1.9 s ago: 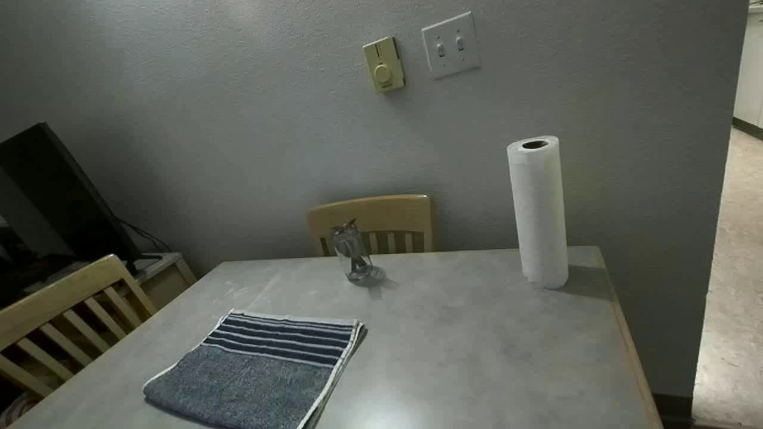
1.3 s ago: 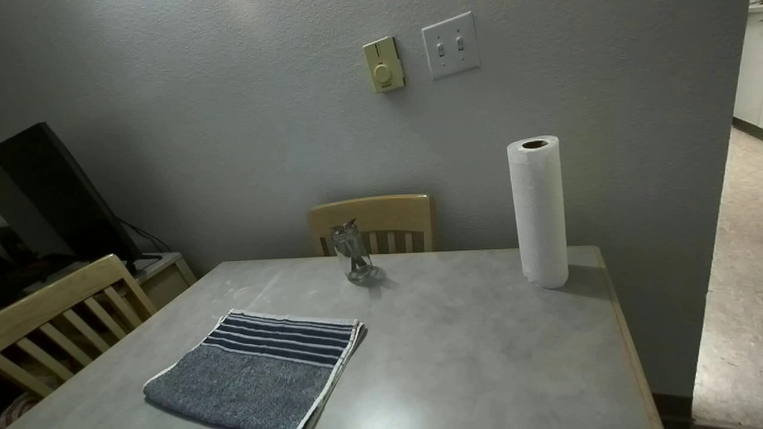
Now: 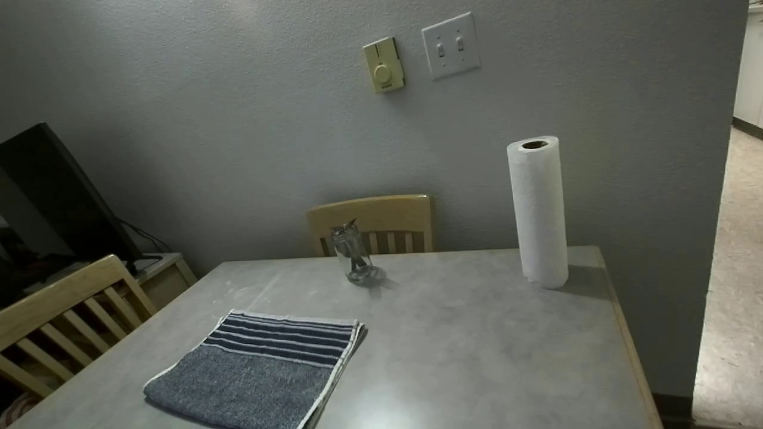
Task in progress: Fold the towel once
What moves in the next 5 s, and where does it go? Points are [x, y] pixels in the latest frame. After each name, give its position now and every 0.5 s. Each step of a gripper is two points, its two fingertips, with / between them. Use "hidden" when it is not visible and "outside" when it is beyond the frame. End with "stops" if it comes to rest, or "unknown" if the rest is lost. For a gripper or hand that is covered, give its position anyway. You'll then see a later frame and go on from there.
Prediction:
black robot gripper: outside outside [71, 314]/[99, 306] [100, 329]/[125, 320] [100, 329]/[124, 319] [115, 329]/[141, 322] [135, 330]/[165, 328] [146, 331]/[180, 332] [142, 333]/[175, 334] [147, 347]/[181, 345] [158, 361]/[190, 353]

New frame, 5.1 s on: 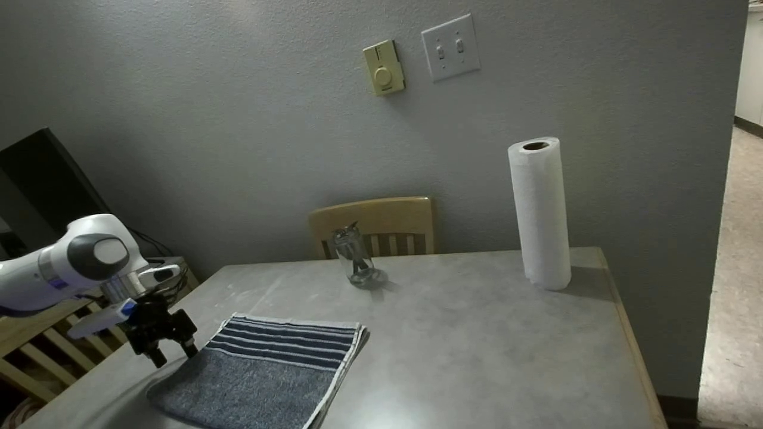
black robot gripper: [161, 365]/[193, 355] [168, 358]/[198, 345] [184, 357]/[210, 345] [188, 356]/[210, 345] [194, 352]/[213, 342] [200, 346]/[217, 339] [200, 348]/[215, 342] [197, 354]/[210, 348] [198, 354]/[211, 345] [205, 335]/[220, 327] [206, 329]/[225, 325]

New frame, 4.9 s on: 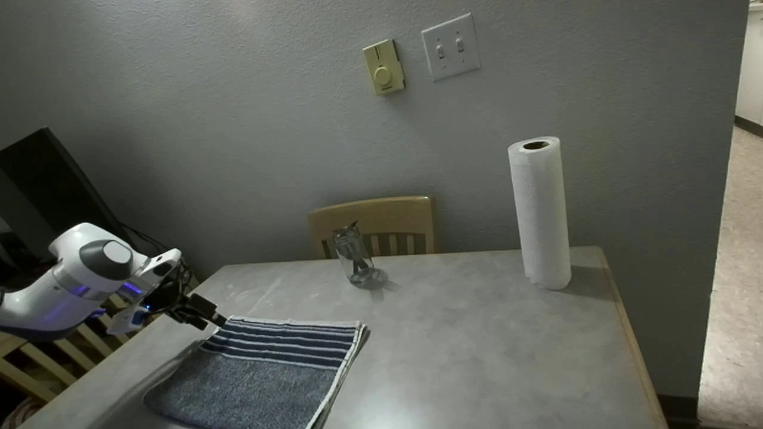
black robot gripper: [205, 328]/[225, 324] [212, 337]/[226, 332] [214, 344]/[224, 337] [211, 346]/[220, 339] [214, 345]/[224, 338] [218, 342]/[227, 335] [219, 337]/[231, 330] [217, 338]/[232, 331] [214, 343]/[231, 336] [213, 348]/[231, 340] [215, 349]/[232, 342]

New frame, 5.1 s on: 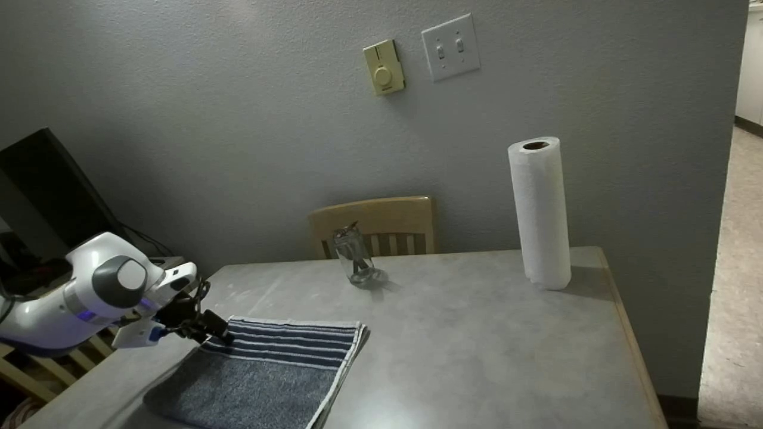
blue striped towel: [259, 374] [259, 374] [256, 373] [254, 372] [253, 371] [250, 368] [249, 367] [239, 360] [231, 357] stops
black robot gripper: [215, 349]/[232, 342] [212, 349]/[229, 341] [214, 346]/[224, 339] [216, 344]/[222, 339] [215, 342]/[219, 338] [211, 334]/[216, 331] [209, 325]/[213, 322] [201, 316]/[206, 313] [193, 310]/[198, 306] [193, 301]/[198, 297] [194, 294]/[198, 291]

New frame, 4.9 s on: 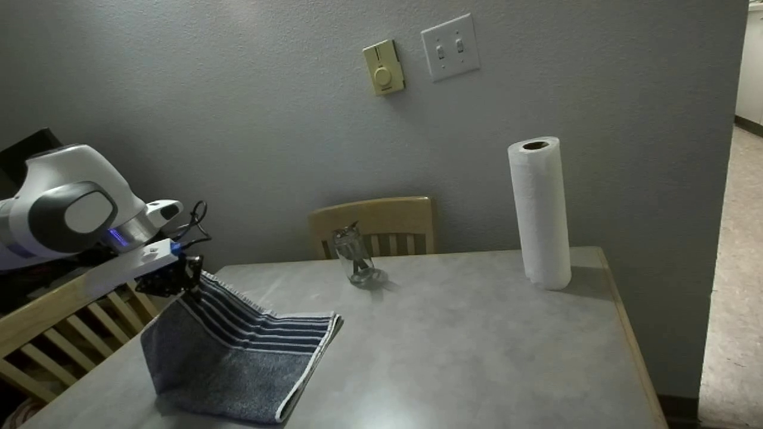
blue striped towel: [231, 353] [229, 352] [229, 352] [229, 351] [232, 350] [234, 349] [237, 348] [240, 348] [242, 349] [248, 350] [251, 353]
black robot gripper: [194, 294]/[199, 291] [192, 294]/[197, 291] [191, 295]/[196, 291] [191, 295]/[196, 292] [198, 290]/[202, 287] [204, 285]/[209, 281] [211, 282]/[216, 278] [218, 283]/[223, 280] [223, 286]/[228, 282] [232, 292]/[237, 288] [237, 298]/[242, 295]

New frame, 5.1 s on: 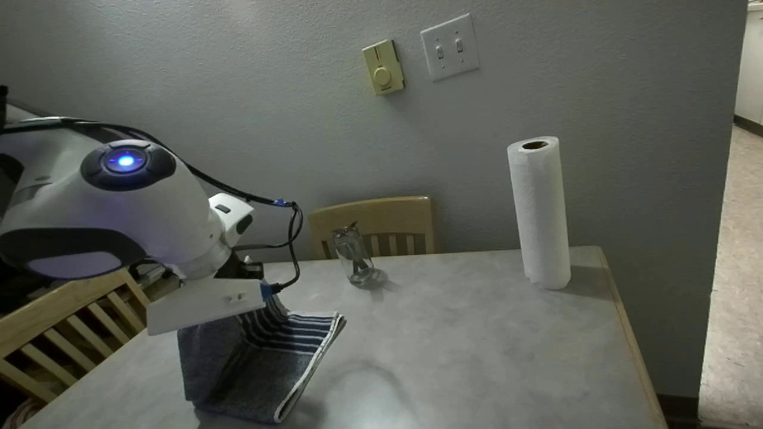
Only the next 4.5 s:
blue striped towel: [252, 354] [253, 356] [252, 354] [249, 356] [261, 362] [273, 367] [278, 367] stops
black robot gripper: [238, 300]/[243, 297] [244, 307]/[249, 304] [242, 306]/[247, 303] [233, 310]/[242, 306] [239, 307]/[267, 299] [247, 304]/[293, 292] [241, 294]/[293, 279] [235, 283]/[288, 268] [236, 280]/[283, 265] [227, 291]/[267, 281]

